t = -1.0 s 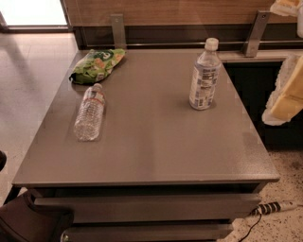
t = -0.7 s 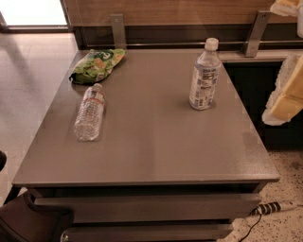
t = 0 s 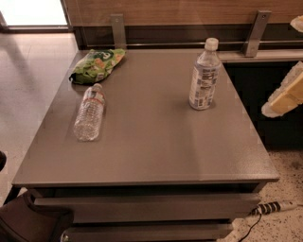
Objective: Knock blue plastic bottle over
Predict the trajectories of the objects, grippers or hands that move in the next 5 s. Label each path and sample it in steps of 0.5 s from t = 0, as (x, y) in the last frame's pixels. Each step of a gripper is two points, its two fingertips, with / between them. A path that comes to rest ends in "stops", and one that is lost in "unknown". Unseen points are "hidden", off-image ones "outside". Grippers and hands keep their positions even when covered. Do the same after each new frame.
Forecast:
robot gripper: (267, 111)/(294, 23) (253, 100)/(292, 33) (234, 76)/(284, 27) (229, 75)/(278, 30) (224, 74)/(273, 32) (215, 84)/(262, 51) (204, 93)/(249, 67) (193, 97)/(235, 71) (182, 98)/(219, 74) (185, 94)/(210, 75) (188, 90)/(201, 77)

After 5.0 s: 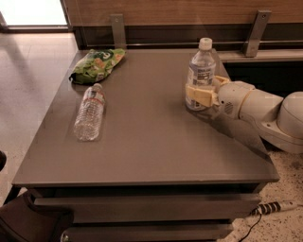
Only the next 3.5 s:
plastic bottle with blue and white label: (200, 78) (204, 72) (207, 65) (206, 65) (205, 75) (195, 89) (188, 98) (188, 98)
robot gripper: (188, 90)/(201, 77) (191, 86)/(204, 71) (195, 81)/(206, 65) (196, 82)/(204, 66) (196, 90)/(203, 74) (189, 102)/(195, 85) (185, 109)/(190, 92) (185, 109)/(190, 92)

